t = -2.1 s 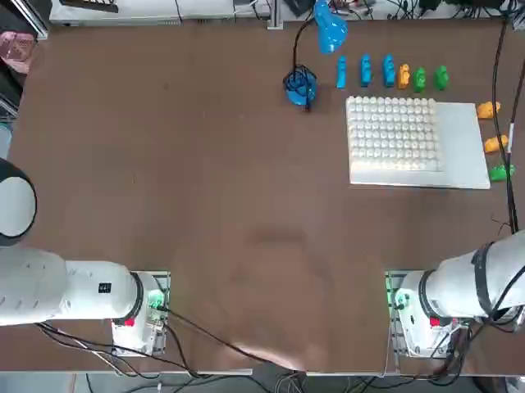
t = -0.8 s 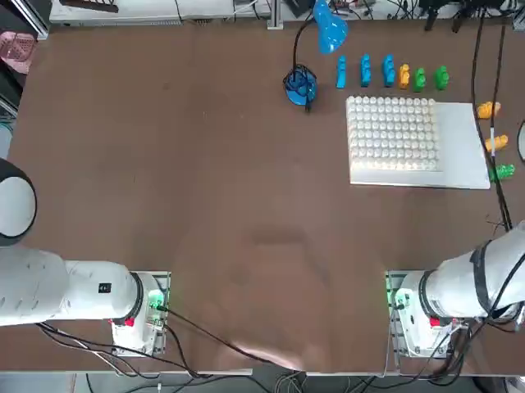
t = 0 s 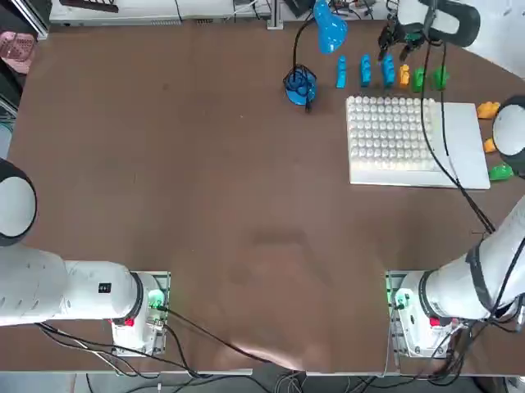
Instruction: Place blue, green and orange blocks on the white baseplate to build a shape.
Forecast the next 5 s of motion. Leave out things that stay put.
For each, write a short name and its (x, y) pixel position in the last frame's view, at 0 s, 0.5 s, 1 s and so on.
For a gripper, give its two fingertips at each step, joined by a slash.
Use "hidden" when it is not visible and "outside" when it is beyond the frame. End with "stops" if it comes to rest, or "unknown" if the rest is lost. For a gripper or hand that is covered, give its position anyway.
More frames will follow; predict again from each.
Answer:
blue block: (366, 70) (366, 70) (366, 70) (366, 70) (366, 70) (366, 70) (367, 70) (372, 60) (386, 59) (400, 83) (409, 117)
right gripper: (380, 58)/(402, 59) (364, 69)/(385, 70) (361, 70)/(381, 70) (360, 70)/(378, 71) (359, 70)/(376, 71) (359, 72)/(374, 72) (360, 73)/(372, 73) (366, 59)/(378, 59) (379, 57)/(392, 57) (394, 81)/(406, 81) (402, 116)/(415, 116)

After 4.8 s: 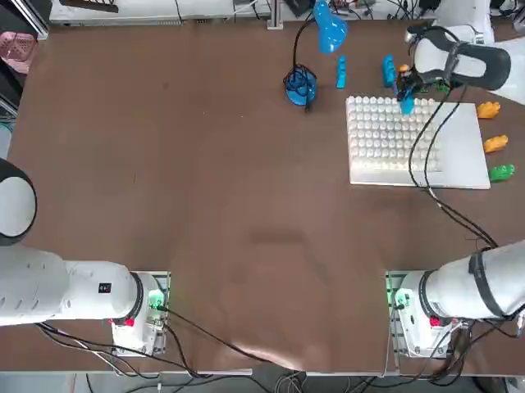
blue block: (406, 100) (412, 130) (417, 143) (416, 145) (416, 148) (415, 149) (414, 149) stops
right gripper: (399, 98)/(412, 98) (405, 130)/(418, 129) (411, 143)/(423, 142) (409, 146)/(422, 145) (408, 149)/(421, 148) (407, 151)/(421, 150) (406, 151)/(420, 150) stops

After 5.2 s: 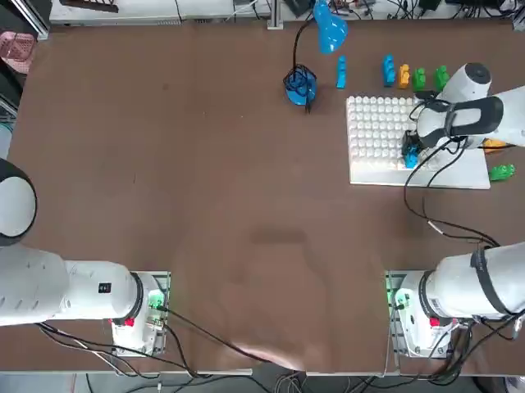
right gripper: (404, 154)/(418, 153) (403, 153)/(418, 152) (401, 151)/(419, 151) (400, 150)/(420, 151) (403, 122)/(424, 122) (406, 94)/(427, 94) (400, 71)/(421, 72) (388, 65)/(407, 66) (381, 69)/(399, 70) (378, 72)/(397, 72) (379, 73)/(397, 73)

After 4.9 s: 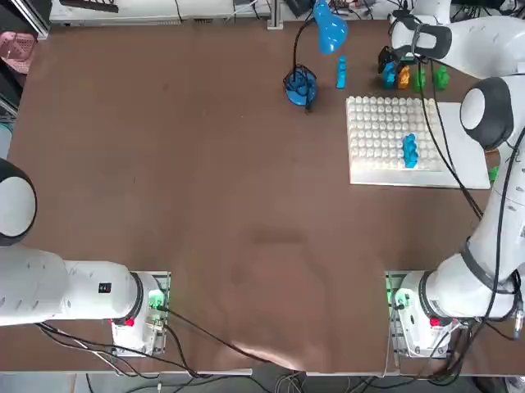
blue block: (389, 70) (389, 70) (389, 71) (388, 71) (388, 71) (388, 69) (388, 60) (387, 50) (388, 62) (389, 73) (391, 87)
right gripper: (379, 73)/(397, 73) (380, 73)/(397, 73) (381, 74)/(396, 74) (382, 74)/(395, 74) (382, 73)/(395, 73) (382, 71)/(395, 71) (383, 60)/(395, 59) (383, 50)/(394, 50) (388, 59)/(393, 64) (392, 69)/(392, 79) (397, 81)/(395, 94)

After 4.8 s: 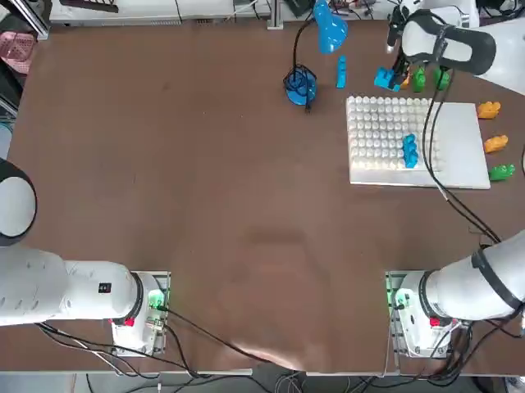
blue block: (389, 79) (394, 94) (399, 109) (402, 120) (401, 126) stops
right gripper: (395, 74)/(392, 87) (400, 88)/(398, 102) (406, 103)/(405, 116) (409, 114)/(407, 128) (408, 120)/(406, 134) stops

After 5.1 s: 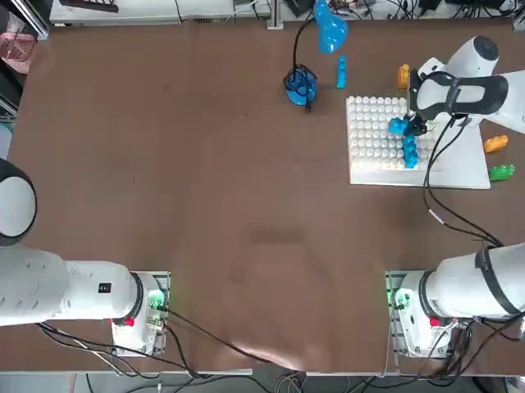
blue block: (401, 126) (402, 128) (402, 130) (401, 131) (401, 131) (400, 134) (400, 140) stops
right gripper: (408, 120)/(405, 134) (408, 122)/(405, 136) (407, 124)/(405, 137) (407, 124)/(404, 138) (407, 124)/(404, 138) (406, 127)/(404, 141) (404, 132)/(404, 147) (403, 132)/(404, 149) (403, 133)/(404, 152) (402, 131)/(404, 156) (404, 119)/(405, 142)

